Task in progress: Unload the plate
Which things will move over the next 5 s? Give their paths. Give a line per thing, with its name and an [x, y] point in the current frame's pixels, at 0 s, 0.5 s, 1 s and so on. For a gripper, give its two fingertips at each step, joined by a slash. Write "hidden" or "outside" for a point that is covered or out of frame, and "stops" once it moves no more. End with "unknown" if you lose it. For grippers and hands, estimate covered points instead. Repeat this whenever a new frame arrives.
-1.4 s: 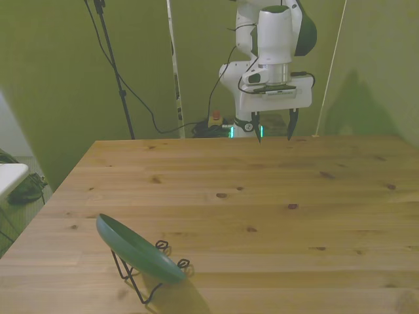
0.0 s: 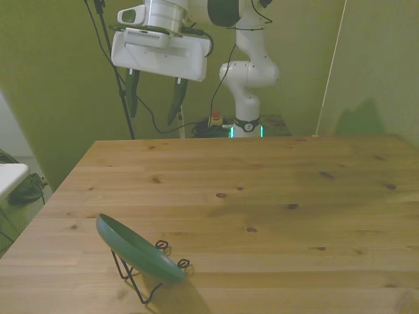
green plate: [140, 249] [140, 249] [140, 249] [140, 249] [140, 249] [140, 249] [136, 254] [132, 258] [151, 247] [203, 213] [263, 181]
black wire plate stand: [148, 270] [148, 270] [148, 270] [148, 270] [148, 270] [148, 270] [147, 274] [146, 278] stops
gripper: [134, 114]/[168, 122] [112, 146]/[149, 153] [84, 185]/[126, 196] [77, 215]/[123, 227] [70, 218]/[120, 226] [63, 222]/[114, 228] [65, 222]/[108, 228] [80, 229]/[100, 231] [87, 226]/[88, 226] [141, 182]/[141, 182] [218, 161]/[218, 161]

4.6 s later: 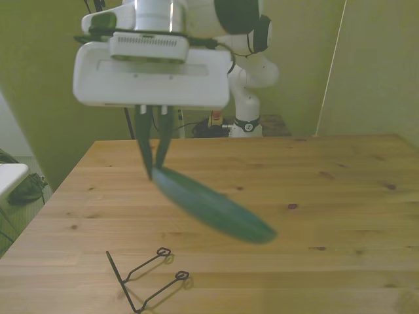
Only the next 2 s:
green plate: [213, 206] [262, 183] [253, 193] [242, 202] [241, 204]
gripper: [165, 169]/[165, 169] [223, 165]/[223, 165] [210, 191]/[210, 191] [206, 194]/[206, 194] [199, 185]/[209, 183]

